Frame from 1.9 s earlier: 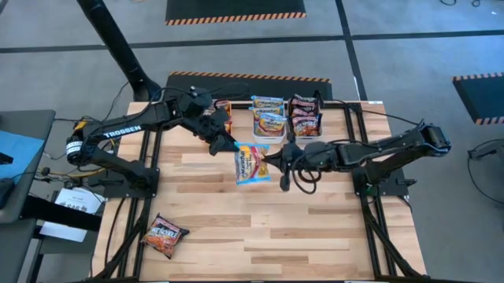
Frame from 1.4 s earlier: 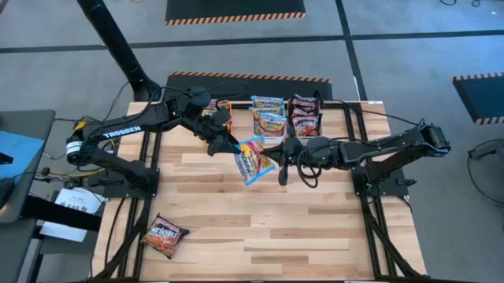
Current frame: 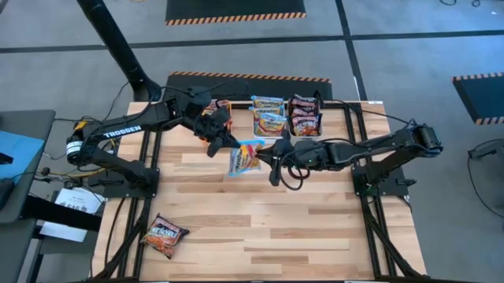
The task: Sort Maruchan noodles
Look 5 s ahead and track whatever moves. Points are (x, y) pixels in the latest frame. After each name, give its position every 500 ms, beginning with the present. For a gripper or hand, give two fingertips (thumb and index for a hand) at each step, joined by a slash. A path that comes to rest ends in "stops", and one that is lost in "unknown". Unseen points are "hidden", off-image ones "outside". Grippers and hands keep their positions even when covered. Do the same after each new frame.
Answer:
blue Maruchan noodle packet: (247, 157) (241, 163) (236, 170) (233, 173) (232, 175) (231, 176) (230, 175) (235, 176) (253, 174) (264, 161) (273, 145)
robot's left gripper: (241, 146)/(241, 146) (239, 148)/(239, 148) (235, 158)/(235, 158) (234, 169)/(234, 169) (234, 171)/(234, 171) (235, 169)/(235, 169) (236, 166)/(236, 166) (237, 161)/(237, 164) (242, 156)/(241, 161) stops
robot's right gripper: (254, 155)/(255, 151) (259, 155)/(262, 145) (261, 163)/(260, 151) (252, 165)/(251, 152) (242, 169)/(240, 157) (238, 177)/(236, 166) (237, 176)/(237, 172) (240, 177)/(240, 175) (256, 176)/(256, 174) (281, 164)/(281, 161) (279, 145)/(279, 143)

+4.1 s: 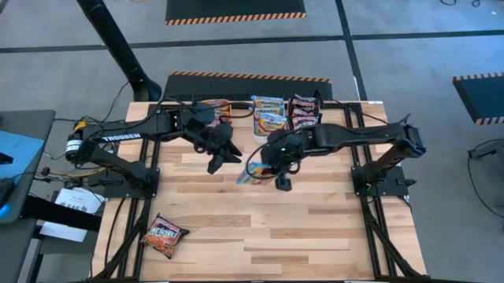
blue Maruchan noodle packet: (257, 174) (266, 158) (273, 142) (271, 127) stops
human hand: outside outside outside outside outside outside outside outside outside (432, 141)/(427, 148) (352, 13)/(346, 19)
robot's right gripper: (262, 174)/(261, 171) (282, 160)/(282, 158) (277, 140)/(278, 138) (273, 125)/(274, 123) (271, 124)/(272, 123) (268, 125)/(271, 121) (268, 126)/(273, 120) (277, 123)/(282, 117) (277, 128)/(282, 121) (273, 134)/(278, 128) (274, 136)/(279, 131)

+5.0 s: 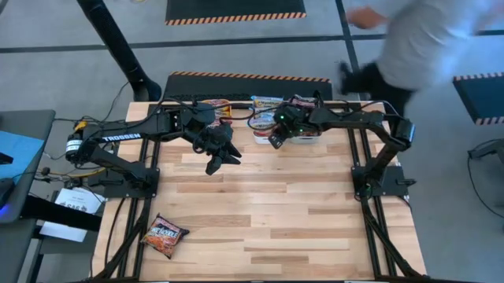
robot's left gripper: (242, 157)/(241, 162) (242, 157)/(241, 162) (242, 157)/(241, 162) (241, 156)/(241, 161) (230, 163)/(230, 168) (204, 192)/(204, 197) (182, 208)/(184, 213) (172, 216)/(173, 225) (166, 224)/(167, 233) (163, 230)/(164, 239) (162, 230)/(164, 238)
robot's right gripper: (274, 136)/(279, 131) (270, 128)/(276, 122) (271, 132)/(277, 127) (274, 131)/(279, 126) (277, 130)/(282, 124) (281, 147)/(284, 140) (282, 164)/(284, 156) (283, 170)/(284, 162) stops

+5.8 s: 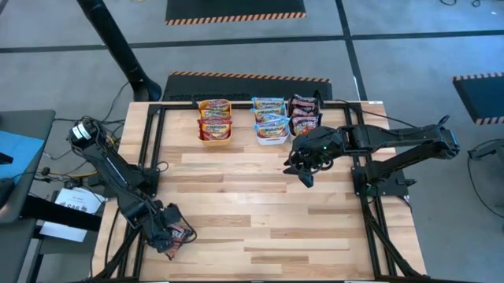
black and orange noodle packet: (169, 237) (181, 230) (195, 224) (210, 219) (222, 214) (223, 211) (226, 209) (229, 206) (232, 202) stops
robot's left gripper: (168, 226)/(170, 231) (182, 222)/(182, 222) (205, 217)/(205, 217) (217, 212)/(217, 212) (222, 210)/(222, 210) (223, 208)/(223, 208) (225, 206)/(225, 206) (227, 201)/(227, 201) (231, 197)/(231, 197) (234, 195)/(234, 195) (234, 194)/(234, 194)
robot's right gripper: (283, 173)/(284, 164) (283, 173)/(284, 164) (280, 168)/(281, 160) (273, 177)/(275, 170) (262, 189)/(265, 180) (249, 200)/(253, 195) (243, 202)/(248, 198) (241, 200)/(245, 196) (241, 200)/(245, 196) (239, 200)/(242, 197) (241, 200)/(241, 200)

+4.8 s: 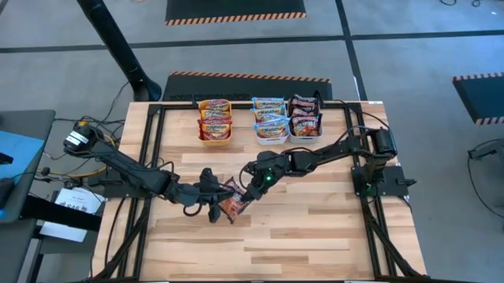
black and orange noodle packet: (232, 200) (234, 201) (255, 179) (276, 157) (292, 137) (303, 124) stops
robot's left gripper: (234, 194)/(234, 194) (237, 192)/(237, 194) (242, 187)/(242, 192) (241, 186)/(241, 191) (241, 186)/(241, 191) (240, 186)/(241, 191) stops
robot's right gripper: (240, 199)/(241, 199) (243, 201)/(243, 200) (260, 195)/(260, 195) (283, 166)/(283, 166) (304, 138)/(304, 138) (315, 121)/(315, 121) (323, 118)/(323, 118) (319, 124)/(319, 124) (313, 123)/(313, 123) (313, 129)/(313, 128) (314, 131)/(314, 128)

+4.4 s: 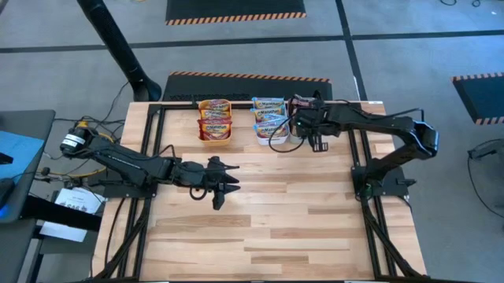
robot's right gripper: (314, 127)/(314, 127) (314, 130)/(314, 129) (317, 131)/(317, 125) (307, 138)/(307, 132) (306, 139)/(307, 133) (306, 134)/(307, 130) (308, 136)/(309, 132) (294, 138)/(296, 134) (280, 144)/(281, 139) (279, 138)/(281, 134) (279, 142)/(280, 138)

